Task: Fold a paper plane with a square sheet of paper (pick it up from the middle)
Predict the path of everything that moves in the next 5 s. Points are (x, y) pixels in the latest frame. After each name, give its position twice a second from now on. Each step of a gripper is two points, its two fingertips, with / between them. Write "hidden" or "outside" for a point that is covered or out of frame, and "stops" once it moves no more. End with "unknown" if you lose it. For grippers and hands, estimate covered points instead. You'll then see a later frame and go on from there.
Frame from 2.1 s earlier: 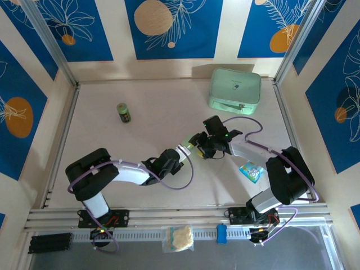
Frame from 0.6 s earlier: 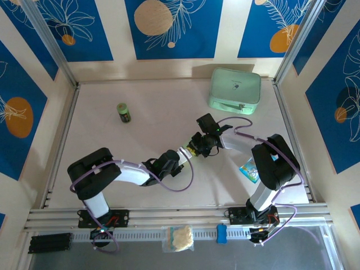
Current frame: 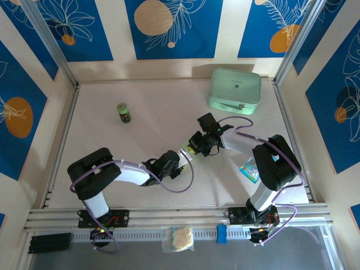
robot's left gripper: (180, 159)/(182, 162) (181, 161)/(181, 162) (183, 162)/(183, 163) (183, 159)/(184, 159) (188, 160)/(189, 160) (187, 159)/(187, 159) stops
robot's right gripper: (191, 149)/(191, 149) (190, 148)/(194, 152) (198, 139)/(206, 148) (208, 142)/(216, 149) (205, 147)/(213, 152) (197, 148)/(204, 152) (193, 148)/(200, 150) (191, 148)/(199, 151) (191, 149)/(199, 151) (191, 149)/(199, 151) (187, 149)/(189, 150)

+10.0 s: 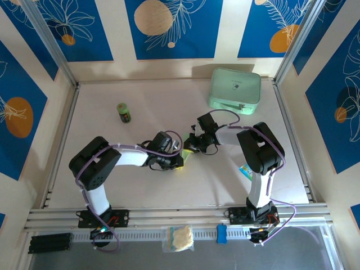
robot's left gripper: (184, 166)/(184, 166) (177, 173)/(177, 173) (185, 160)/(185, 160) stops
robot's right gripper: (185, 149)/(186, 149) (185, 150)/(186, 150) (185, 150)/(186, 150) (186, 148)/(187, 148) (188, 144)/(189, 144) (187, 145)/(188, 146) (187, 146)/(188, 146) (188, 146)/(188, 146) (189, 146)/(189, 146) (190, 147)/(190, 148) (203, 136)/(203, 136)

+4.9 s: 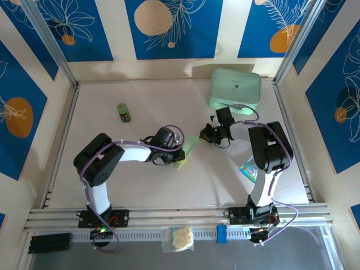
robot's left gripper: (184, 159)/(184, 159) (184, 160)/(184, 160) (184, 160)/(184, 160) (188, 154)/(188, 154) (186, 157)/(186, 157) (179, 166)/(180, 166) (169, 172)/(170, 172) (143, 137)/(158, 135) (133, 136)/(152, 134) stops
robot's right gripper: (201, 137)/(202, 137) (200, 129)/(201, 129) (190, 147)/(190, 147) (190, 146)/(190, 146) (189, 146)/(190, 147) (189, 147)/(189, 147) (189, 145)/(189, 146) (188, 131)/(199, 133) (183, 143)/(196, 146) (185, 147)/(194, 150) (187, 148)/(193, 149)

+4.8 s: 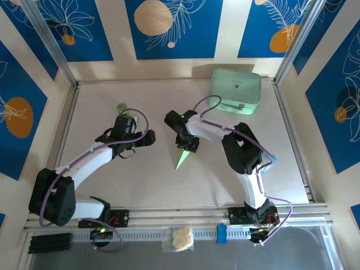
green paper plane: (188, 147) (189, 148) (179, 144) (169, 145) (167, 148) (167, 148) (167, 148) (167, 148) (167, 148) (167, 146) (168, 145)
robot's left gripper: (134, 139)/(151, 136) (133, 139)/(151, 136) (129, 138)/(145, 131) (140, 143)/(150, 137) (152, 151)/(157, 147) (158, 147)/(162, 144) (160, 146)/(160, 146) (160, 145)/(160, 145) (160, 146)/(160, 145) (157, 140)/(158, 140) (154, 145)/(155, 144)
robot's right gripper: (187, 148)/(193, 150) (191, 150)/(194, 151) (186, 140)/(186, 140) (171, 144)/(171, 144) (171, 148)/(171, 148) (171, 148)/(171, 148) (172, 149)/(173, 150) (174, 149)/(176, 150) (175, 147)/(175, 147) (179, 143)/(179, 143) (179, 144)/(179, 144)

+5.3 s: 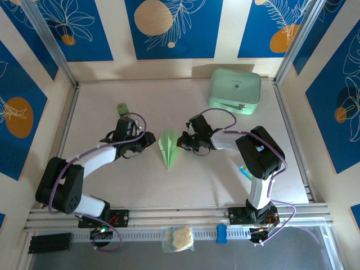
robot's left gripper: (151, 143)/(156, 140) (163, 157)/(168, 155) (164, 162)/(168, 159) (164, 161)/(167, 159) (164, 159)/(167, 158) (166, 159)/(170, 157) (167, 159)/(172, 158) (168, 158)/(174, 158) (166, 157)/(170, 157) (167, 156)/(171, 156) (168, 156)/(168, 156)

